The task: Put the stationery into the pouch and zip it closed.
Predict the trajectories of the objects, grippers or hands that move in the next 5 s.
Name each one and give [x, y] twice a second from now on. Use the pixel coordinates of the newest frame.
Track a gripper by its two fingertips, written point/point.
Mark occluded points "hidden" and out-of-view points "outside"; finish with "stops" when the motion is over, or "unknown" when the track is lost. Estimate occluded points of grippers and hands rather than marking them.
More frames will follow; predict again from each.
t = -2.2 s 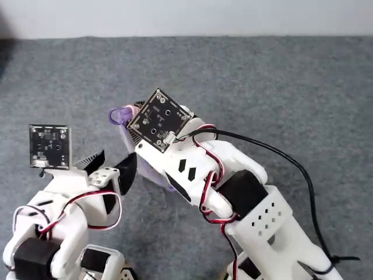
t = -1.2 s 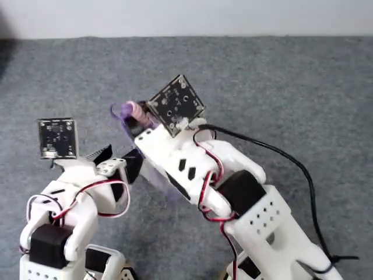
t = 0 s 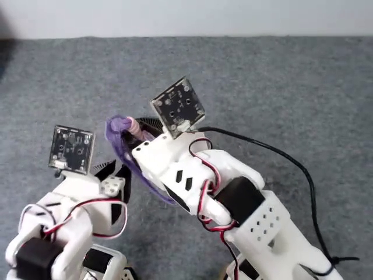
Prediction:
clear purple zip pouch: [154, 155] [149, 151] [144, 146] [137, 136] [131, 125] [136, 128] [152, 145] [163, 164] [168, 178] [157, 185] [159, 180]
left gripper: [115, 160]/[125, 164] [99, 161]/[114, 165] [82, 163]/[103, 165] [83, 158]/[100, 160] [115, 141]/[121, 142] [133, 133]/[137, 134] [132, 143]/[138, 144] [125, 158]/[139, 165] [114, 173]/[142, 189] [105, 174]/[128, 188] [114, 172]/[137, 187]
right gripper: [122, 132]/[135, 119] [127, 120]/[139, 106] [131, 107]/[143, 92] [127, 90]/[139, 73] [115, 76]/[126, 57] [113, 84]/[124, 66] [123, 115]/[136, 100] [137, 143]/[150, 130] [148, 161]/[161, 148] [140, 165]/[153, 152] [131, 162]/[142, 148]

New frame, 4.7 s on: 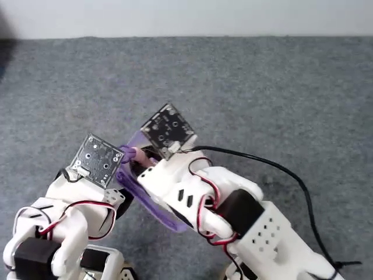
clear purple zip pouch: [159, 180] [159, 181] [163, 181] [170, 169] [170, 148] [161, 129] [154, 137] [147, 146] [143, 150] [141, 151] [140, 152]
left gripper: [108, 174]/[133, 188] [118, 171]/[140, 187] [132, 170]/[149, 182] [124, 163]/[133, 168] [109, 158]/[113, 158] [95, 153]/[100, 154] [98, 144]/[107, 145] [102, 135]/[114, 137] [102, 136]/[131, 140] [114, 139]/[147, 144] [119, 132]/[149, 137]
right gripper: [132, 161]/[144, 148] [130, 163]/[141, 149] [142, 180]/[153, 165] [173, 146]/[185, 133] [186, 107]/[200, 93] [173, 82]/[187, 66] [163, 94]/[175, 78] [153, 106]/[163, 91] [146, 113]/[156, 97] [144, 114]/[154, 94] [143, 114]/[153, 93]

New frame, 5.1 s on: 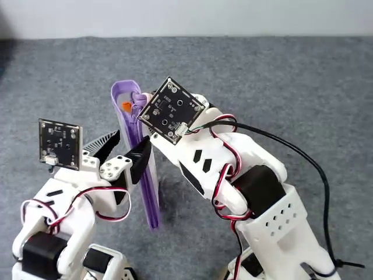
clear purple zip pouch: [140, 152] [139, 153] [142, 146] [141, 154] [141, 154] [141, 155] [141, 155] [139, 155] [135, 155] [134, 159] [133, 160]
left gripper: [119, 130]/[150, 136] [109, 128]/[133, 129] [112, 131]/[137, 132] [131, 139]/[138, 142] [122, 135]/[138, 140] [113, 132]/[139, 138] [113, 125]/[143, 135] [121, 126]/[139, 137] [119, 133]/[133, 132] [118, 142]/[129, 143] [116, 142]/[128, 143]
right gripper: [143, 114]/[153, 93] [142, 118]/[153, 101] [136, 129]/[146, 115] [138, 125]/[147, 109] [138, 122]/[148, 106] [138, 119]/[149, 102] [139, 117]/[149, 100] [136, 119]/[146, 102] [144, 110]/[156, 92] [163, 93]/[173, 78] [178, 89]/[186, 75]

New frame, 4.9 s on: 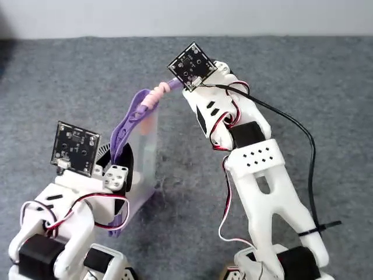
right gripper: [180, 85]/[188, 72] [174, 103]/[181, 87] [144, 116]/[161, 93] [132, 134]/[160, 100] [131, 143]/[160, 109] [130, 145]/[152, 117] [129, 146]/[144, 125] [131, 143]/[140, 126] [143, 116]/[153, 99] [162, 99]/[172, 82] [175, 92]/[185, 74]

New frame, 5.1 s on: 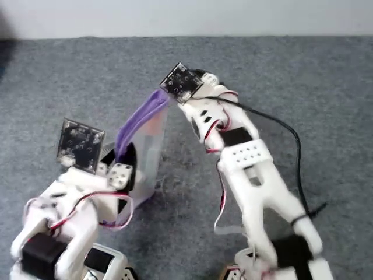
clear purple zip pouch: [138, 156] [133, 159] [139, 153] [163, 128] stops
left gripper: [120, 142]/[132, 143] [116, 143]/[128, 143] [119, 134]/[157, 143] [99, 128]/[133, 132] [85, 130]/[99, 131] [82, 148]/[86, 148] [80, 157]/[84, 158] [97, 175]/[101, 175] [104, 182]/[108, 182] [104, 186]/[108, 186] [105, 190]/[109, 190]
right gripper: [177, 91]/[188, 72] [199, 90]/[207, 77] [219, 86]/[226, 75] [257, 92]/[270, 81] [268, 114]/[279, 108] [268, 141]/[276, 136] [263, 163]/[269, 159] [265, 188]/[271, 186] [265, 200]/[271, 199] stops

